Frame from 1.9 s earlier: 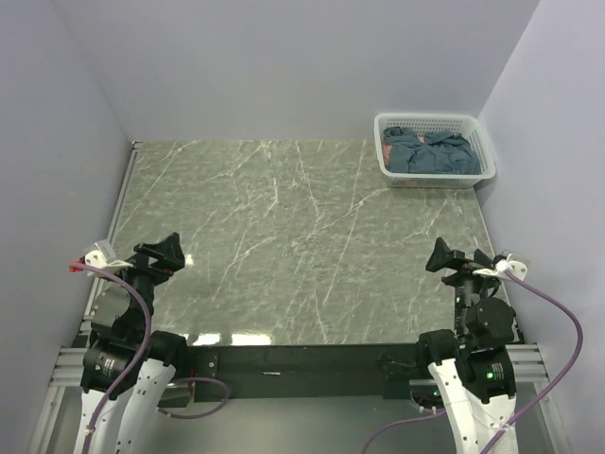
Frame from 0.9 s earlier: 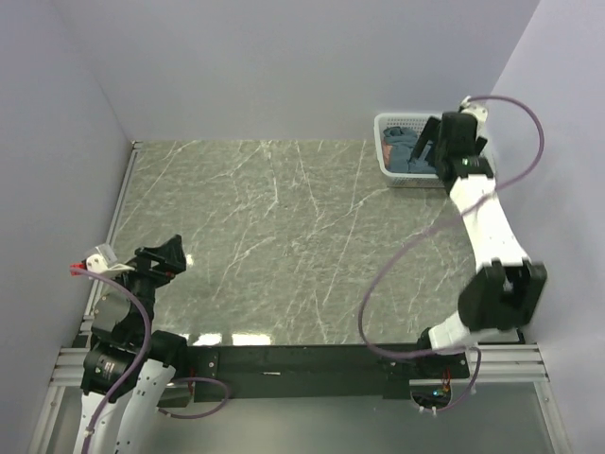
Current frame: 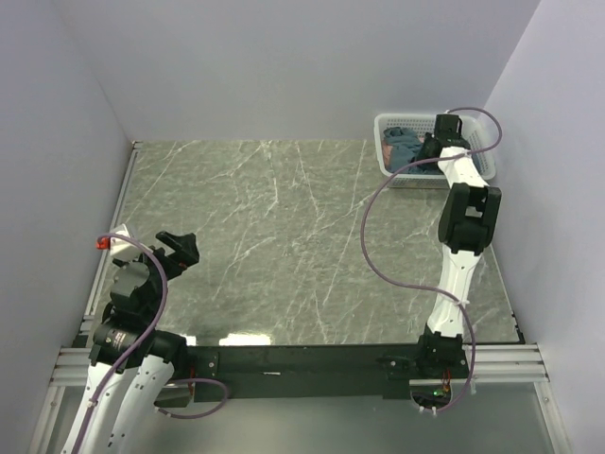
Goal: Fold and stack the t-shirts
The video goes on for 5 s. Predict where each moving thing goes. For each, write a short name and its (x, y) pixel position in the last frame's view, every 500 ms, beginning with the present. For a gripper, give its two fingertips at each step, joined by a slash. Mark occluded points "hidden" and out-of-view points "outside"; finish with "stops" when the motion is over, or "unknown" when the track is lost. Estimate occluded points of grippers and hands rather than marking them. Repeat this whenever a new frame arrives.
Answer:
blue-gray t-shirt: (429, 152) (411, 113) (373, 127) (291, 209) (250, 276) (250, 276) (250, 276) (246, 276) (233, 273) (224, 270) (220, 265)
robot's left gripper: (164, 248)/(192, 234) (163, 248)/(192, 234) (161, 248)/(190, 234) (163, 247)/(191, 234) (189, 241)/(218, 228) (208, 232)/(229, 220) (213, 235)/(230, 226) (216, 226)/(216, 226) (193, 194)/(193, 194) (174, 172)/(174, 172) (172, 173)/(172, 173)
robot's right gripper: (418, 165)/(418, 165) (435, 96)/(435, 96) (378, 79)/(378, 79) (282, 217)/(294, 210) (309, 267)/(324, 262) (306, 275)/(320, 270) (304, 279)/(318, 274) (298, 286)/(314, 283) (292, 283)/(292, 283) (279, 272)/(294, 270) (250, 289)/(261, 287)

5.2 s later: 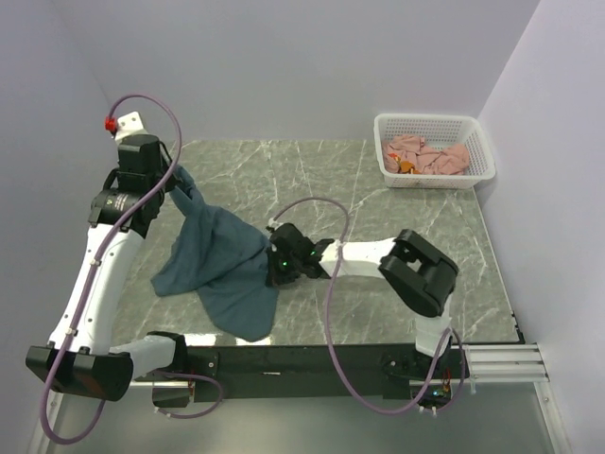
blue-gray t-shirt: (220, 262) (278, 231) (285, 237) (285, 237) (283, 230) (264, 167) (253, 185) (261, 260) (273, 280) (277, 271) (277, 264)
robot's left gripper: (163, 173)/(163, 173) (145, 181)/(145, 181) (160, 205)/(160, 205) (158, 204)/(158, 204) (152, 198)/(152, 198) (106, 94)/(106, 94) outside outside (187, 161)/(187, 161) (204, 151)/(204, 151) (203, 149)/(203, 149)
robot's right gripper: (269, 282)/(269, 282) (342, 205)/(361, 205) (280, 294)/(297, 281) (289, 307)/(301, 297) (324, 272)/(324, 272) (414, 92)/(414, 92) (503, 127)/(503, 127) (463, 163)/(463, 163) (375, 187)/(375, 187) (367, 174)/(367, 174) (367, 167)/(367, 167)

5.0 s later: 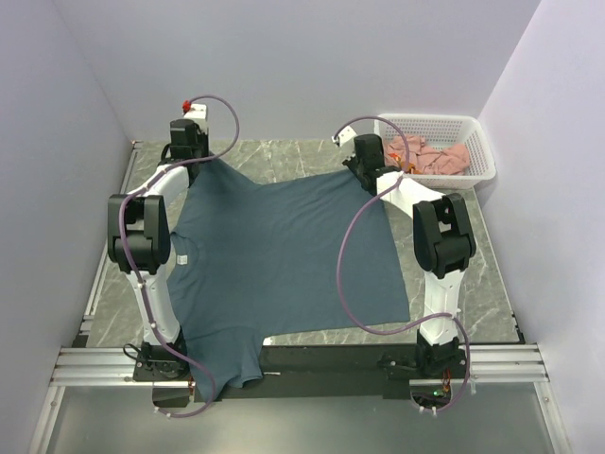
blue-gray t-shirt: (277, 264) (277, 264) (278, 269) (278, 274) (278, 277) stops
robot's left gripper: (203, 148)/(203, 148) (193, 154)/(193, 154) (189, 184)/(189, 184) (184, 202)/(184, 202) (181, 210)/(181, 210) (183, 239)/(183, 239) (190, 245)/(190, 245) (189, 242)/(194, 239) (176, 244)/(194, 232) (169, 235)/(184, 225) (175, 234)/(182, 229)
robot's right gripper: (367, 167)/(367, 167) (367, 173)/(367, 173) (375, 186)/(375, 186) (382, 197)/(382, 197) (384, 205)/(384, 205) (383, 216)/(383, 216) (379, 227)/(390, 223) (381, 220)/(397, 219) (369, 219)/(389, 220) (378, 210)/(395, 215) (377, 209)/(391, 216)

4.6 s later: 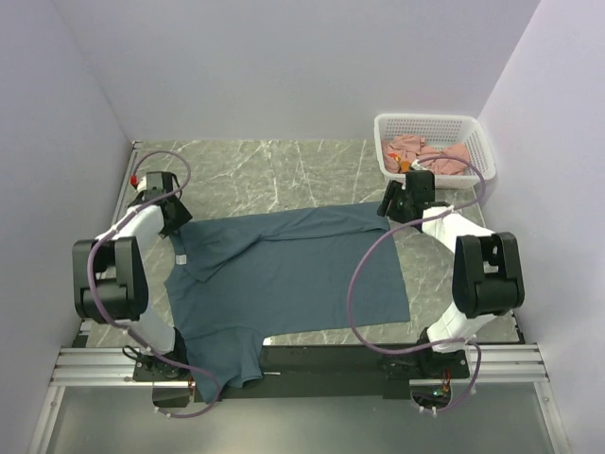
robot's left gripper: (171, 231)/(184, 221) (175, 233)/(180, 230) (172, 229)/(175, 228) (172, 229)/(175, 227) (173, 225)/(174, 225) (167, 224)/(178, 220) (160, 214)/(183, 200) (166, 245)/(190, 231) stops
robot's right gripper: (379, 210)/(396, 216) (375, 210)/(389, 218) (377, 210)/(383, 214) (375, 209)/(380, 211) (382, 208)/(382, 208) (379, 205)/(388, 207) (365, 218)/(378, 220) (377, 224)/(387, 229) (376, 220)/(385, 226) (381, 224)/(381, 224) (386, 225)/(386, 225)

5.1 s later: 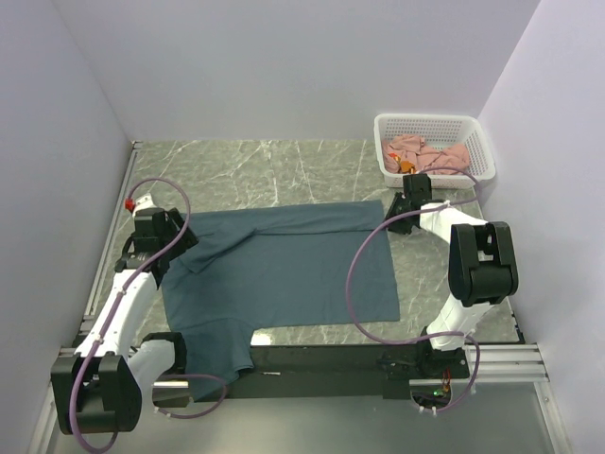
robot's left gripper: (170, 248)/(193, 235) (196, 225)/(215, 217) (216, 222)/(230, 219) (223, 227)/(231, 225) (232, 227)/(233, 226) (250, 246)/(251, 246) (249, 273)/(273, 267) (199, 246)/(220, 235) (199, 267)/(221, 257) (203, 281)/(223, 269) (202, 263)/(219, 252)
robot's right gripper: (384, 225)/(389, 228) (365, 219)/(381, 224) (351, 256)/(367, 258) (356, 268)/(372, 269) (356, 269)/(372, 270) (355, 273)/(371, 275) (353, 273)/(368, 274) (349, 274)/(364, 274) (349, 275)/(364, 275) stops

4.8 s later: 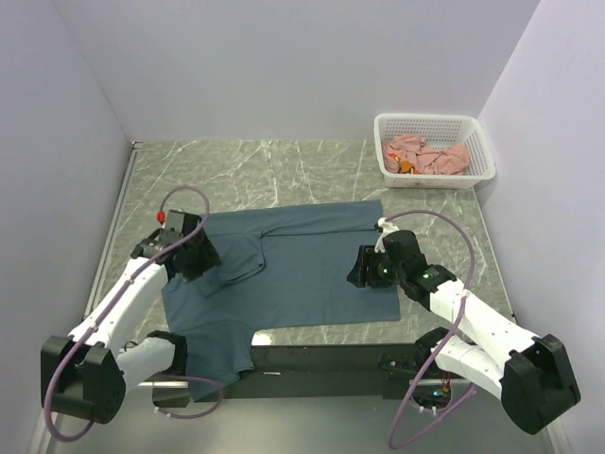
robot's left gripper: (202, 273)/(220, 263) (204, 270)/(218, 261) (190, 266)/(204, 257) (189, 261)/(198, 255) (190, 259)/(196, 255) (187, 258)/(193, 255) (186, 259)/(193, 255) (177, 239)/(194, 228) (187, 227)/(195, 222) (174, 229)/(184, 222) (170, 224)/(188, 210)
robot's right gripper: (348, 278)/(362, 277) (319, 269)/(331, 269) (264, 259)/(276, 262) (258, 258)/(268, 262) (260, 263)/(261, 263) (263, 265)/(263, 265) (268, 268)/(268, 268) (296, 231)/(307, 232) (351, 210)/(360, 214) (357, 211)/(365, 216) (346, 205)/(355, 208)

